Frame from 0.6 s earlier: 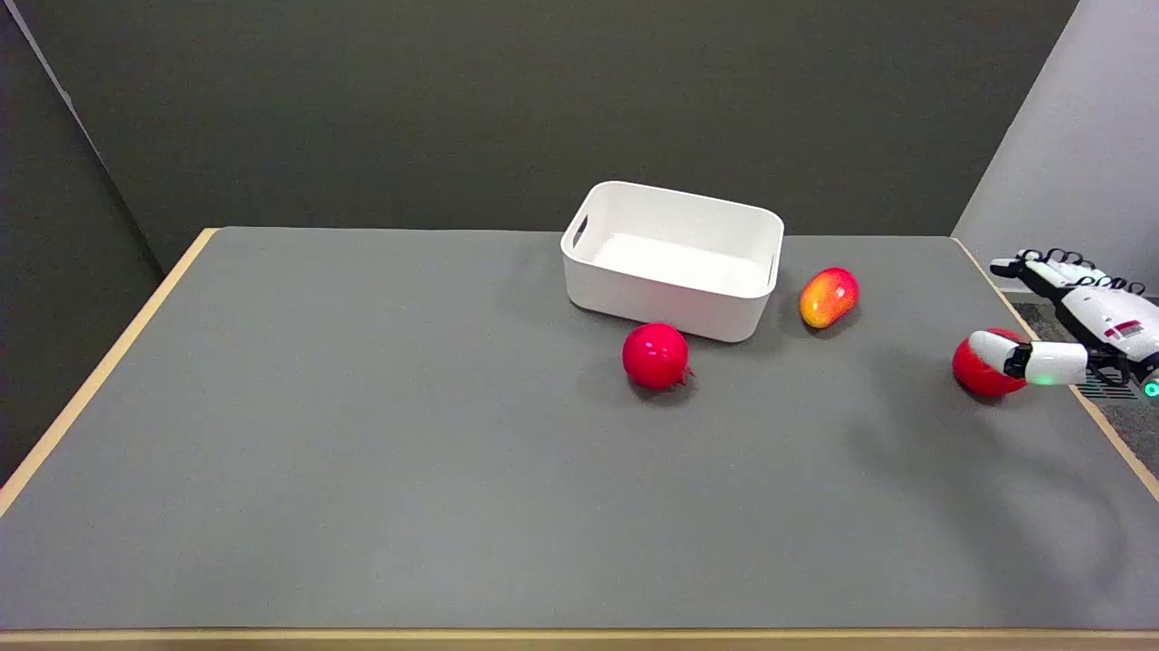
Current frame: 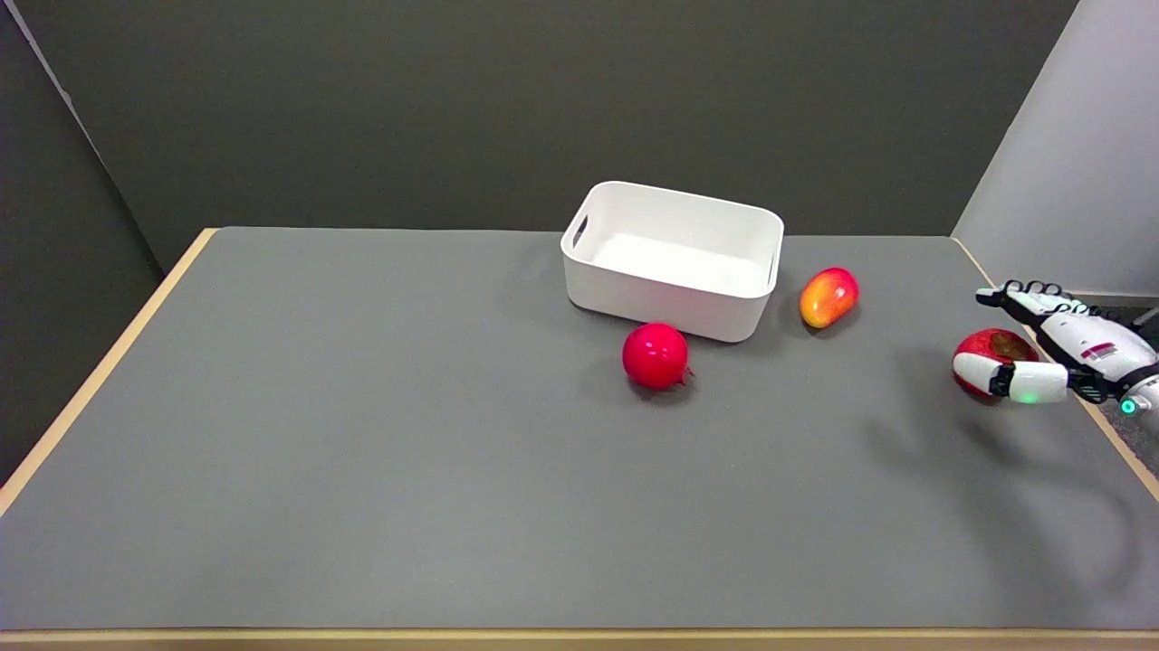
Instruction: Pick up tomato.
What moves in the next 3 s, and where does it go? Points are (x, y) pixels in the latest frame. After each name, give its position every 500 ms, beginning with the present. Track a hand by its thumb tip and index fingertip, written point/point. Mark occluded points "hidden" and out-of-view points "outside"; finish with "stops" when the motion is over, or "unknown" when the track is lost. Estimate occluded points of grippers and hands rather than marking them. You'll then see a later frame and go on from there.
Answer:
white five-fingered robot hand: (956, 363)/(978, 297) (955, 368)/(975, 304) (954, 373)/(972, 311) (953, 378)/(969, 318) (971, 395)/(973, 326) (962, 401)/(976, 332) (949, 405)/(978, 336)

